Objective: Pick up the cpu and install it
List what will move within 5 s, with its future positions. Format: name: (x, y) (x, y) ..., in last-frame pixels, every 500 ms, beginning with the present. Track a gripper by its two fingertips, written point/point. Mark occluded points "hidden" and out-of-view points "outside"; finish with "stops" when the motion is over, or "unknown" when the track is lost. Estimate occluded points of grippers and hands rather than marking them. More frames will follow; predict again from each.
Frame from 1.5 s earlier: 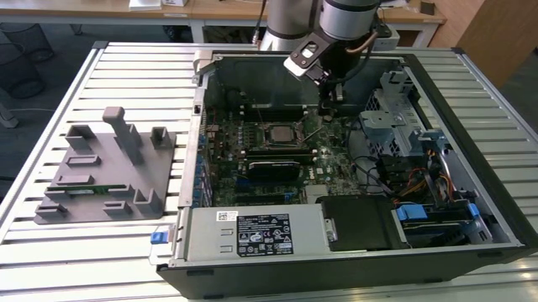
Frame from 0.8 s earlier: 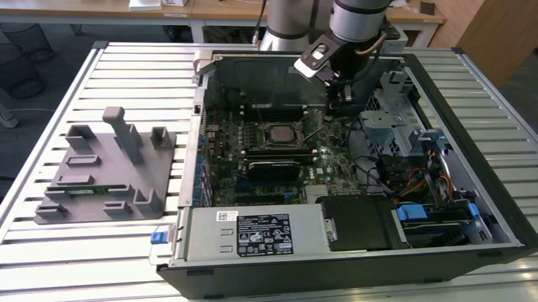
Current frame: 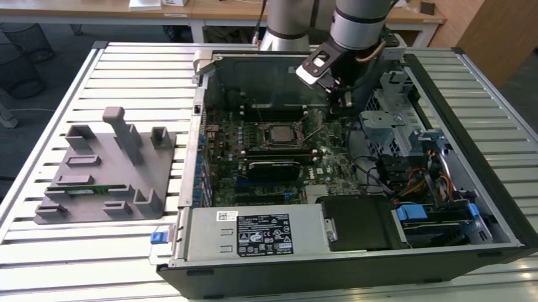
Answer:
metal CPU socket lever: (312, 135) (310, 134) (309, 133) (307, 132) (305, 131) (304, 131) (302, 131) (300, 131) (298, 131) (295, 132) (291, 134)
gripper: (330, 125)/(330, 124) (327, 126)/(327, 126) (322, 126)/(322, 126) (317, 127)/(317, 127) (312, 128)/(312, 127) (309, 128)/(309, 128) (307, 129)/(307, 129) (305, 130)/(305, 130) (301, 131)/(301, 131) (292, 133)/(292, 133) (285, 136)/(285, 135)

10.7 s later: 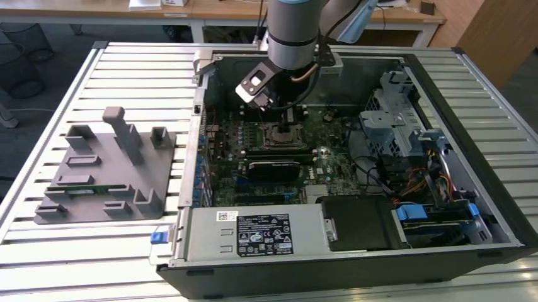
gripper: (283, 138)/(283, 138) (284, 134)/(284, 134) (284, 129)/(284, 129) (285, 122)/(285, 122) stops

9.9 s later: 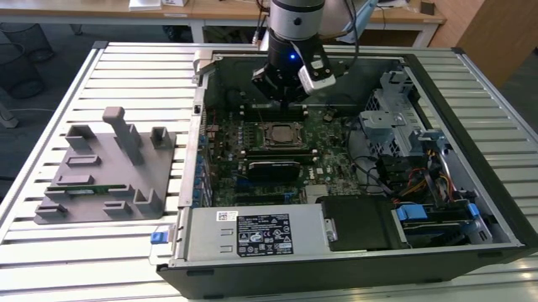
gripper: (283, 121)/(282, 121) (280, 122)/(280, 122) (272, 122)/(272, 122) (270, 123)/(270, 123) (268, 123)/(268, 123) (263, 123)/(263, 123) (258, 123)/(258, 123) (254, 121)/(254, 121) (251, 119)/(251, 119) stops

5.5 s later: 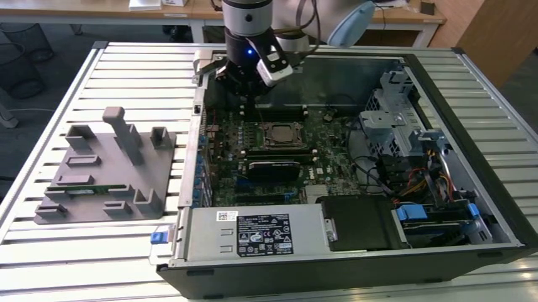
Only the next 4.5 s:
metal CPU socket lever: (260, 117) (266, 117) (272, 117) (277, 117) stops
gripper: (251, 116)/(251, 116) (257, 116)/(257, 116) (267, 116)/(267, 116) (271, 116)/(271, 116) (271, 116)/(271, 116) (272, 117)/(272, 117) (278, 118)/(278, 118) (279, 120)/(278, 120) stops

